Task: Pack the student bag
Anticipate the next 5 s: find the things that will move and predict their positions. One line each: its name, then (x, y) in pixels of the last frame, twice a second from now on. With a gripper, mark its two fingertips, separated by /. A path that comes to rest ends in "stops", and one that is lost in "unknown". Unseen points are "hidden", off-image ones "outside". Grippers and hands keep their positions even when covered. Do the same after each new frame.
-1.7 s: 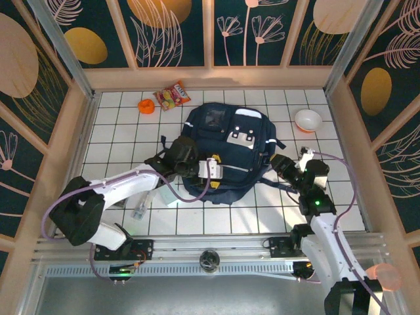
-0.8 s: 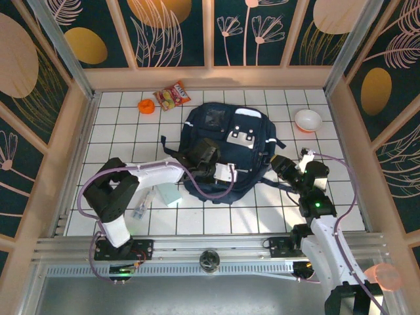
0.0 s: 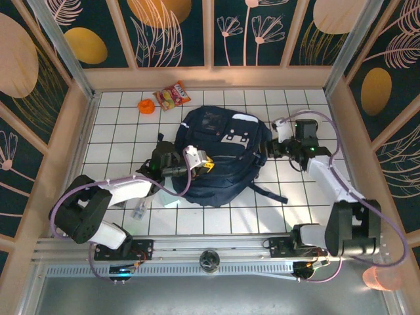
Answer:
robot's left gripper: (213, 163)/(213, 163) (212, 161)/(212, 161) (212, 162)/(212, 162) (213, 161)/(213, 161) (214, 154)/(214, 154) (216, 154)/(216, 154) (216, 156)/(216, 156) stops
robot's right gripper: (261, 146)/(271, 142) (256, 159)/(262, 149) (255, 157)/(256, 154) (256, 153)/(256, 153) (244, 156)/(244, 155) (257, 158)/(263, 151) (260, 156)/(267, 147) (257, 152)/(262, 142) (256, 153)/(258, 148) (259, 149)/(264, 142) (255, 154)/(258, 149)

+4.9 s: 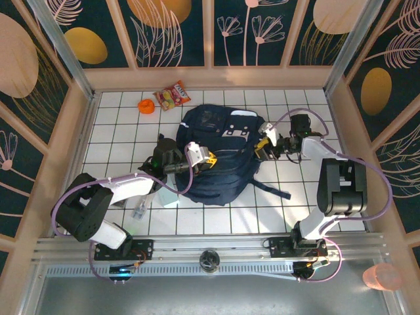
robot's left gripper: (216, 158)/(216, 158) (216, 158)/(216, 158) (216, 158)/(216, 158) (216, 159)/(216, 159) (216, 159)/(216, 159) (216, 159)/(216, 159) (216, 159)/(216, 159) (215, 157)/(215, 157) (215, 152)/(215, 152) (218, 149)/(218, 149) (220, 149)/(220, 149)
robot's right gripper: (255, 152)/(257, 147) (262, 151)/(267, 145) (256, 151)/(260, 144) (255, 152)/(256, 149) (255, 153)/(256, 150) (255, 152)/(256, 150) (255, 153)/(256, 151) (255, 152)/(256, 152) (248, 158)/(248, 158) (240, 165)/(240, 165) (230, 169)/(230, 169)

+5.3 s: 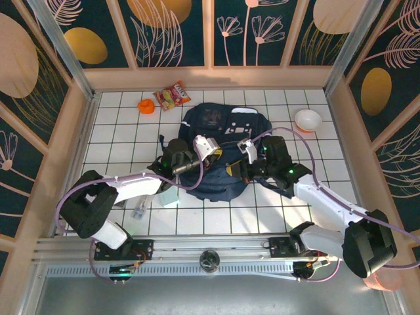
robot's left gripper: (220, 149)/(220, 149) (219, 147)/(219, 147) (217, 144)/(217, 144) (221, 140)/(221, 140) (220, 139)/(220, 139) (221, 135)/(221, 135) (222, 136)/(222, 136) (226, 138)/(226, 138) (225, 139)/(226, 140) (211, 126)/(217, 132) (199, 147)/(207, 150)
robot's right gripper: (227, 170)/(227, 170) (227, 169)/(227, 169) (227, 165)/(227, 165) (218, 164)/(218, 164) (213, 164)/(213, 164) (222, 159)/(233, 162) (235, 145)/(245, 153) (229, 139)/(237, 149) (230, 138)/(232, 141) (228, 142)/(229, 143) (228, 142)/(228, 143)

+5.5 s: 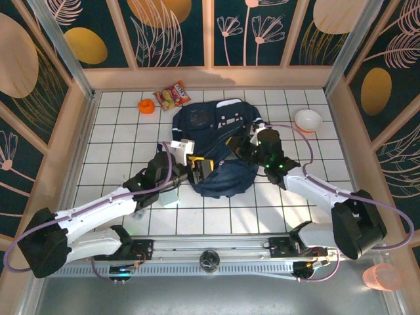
robot's left gripper: (204, 160)/(212, 162) (211, 172)/(219, 174) (216, 170)/(223, 172) (213, 167)/(223, 169) (216, 168)/(220, 169) (214, 167)/(214, 167) (204, 165)/(204, 165) (200, 167)/(200, 167) (200, 168)/(200, 168) (207, 170)/(207, 170) (200, 161)/(200, 161)
robot's right gripper: (227, 142)/(227, 143) (226, 142)/(227, 143) (226, 142)/(226, 143) (225, 142)/(226, 143) (224, 142)/(225, 143) (224, 141)/(225, 142) (231, 140)/(231, 140) (237, 136)/(238, 137) (236, 135)/(238, 137) (219, 141)/(224, 146) (230, 139)/(230, 139)

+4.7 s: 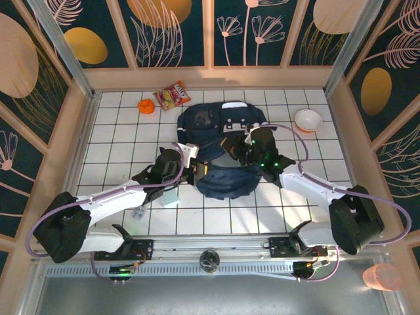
light blue pencil case: (163, 182) (163, 182) (163, 182) (163, 182) (163, 182) (163, 182) (164, 182) (172, 165) (182, 149) (189, 145) (191, 147)
robot's left gripper: (205, 167)/(205, 167) (191, 153)/(191, 153) (183, 142)/(183, 142) (170, 132)/(180, 132) (148, 172)/(163, 165) (149, 176)/(169, 171) (153, 174)/(165, 172) (162, 155)/(172, 149) (174, 141)/(181, 133) (180, 139)/(185, 130) (182, 143)/(185, 133)
robot's right gripper: (222, 143)/(222, 144) (233, 136)/(234, 136) (235, 135)/(235, 135) (238, 132)/(238, 132) (229, 132)/(229, 133) (225, 133)/(225, 134) (224, 134)/(225, 134) (212, 140)/(218, 145) (217, 165)/(225, 169) (206, 164)/(217, 164) (193, 154)/(204, 153)

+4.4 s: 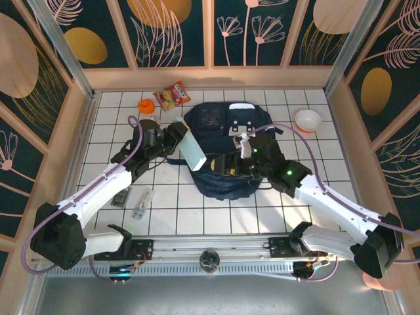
light blue pencil case: (188, 144) (190, 147) (193, 149) (216, 147) (245, 143) (263, 142) (270, 146) (269, 154) (244, 155) (225, 138) (216, 135)
robot's left gripper: (180, 138)/(185, 129) (181, 143)/(185, 133) (182, 145)/(185, 134) (176, 133)/(189, 127) (207, 149)/(214, 165) (221, 150)/(225, 168) (223, 154)/(223, 154) (224, 116)/(224, 116) (226, 113)/(226, 113) stops
robot's right gripper: (212, 166)/(223, 168) (195, 156)/(207, 155) (195, 152)/(201, 152) (248, 141)/(252, 144) (270, 142)/(273, 145) (270, 146)/(273, 149) (276, 150)/(278, 154) (282, 158)/(285, 162) (248, 159)/(250, 163) (230, 147)/(232, 151) (222, 134)/(225, 142)

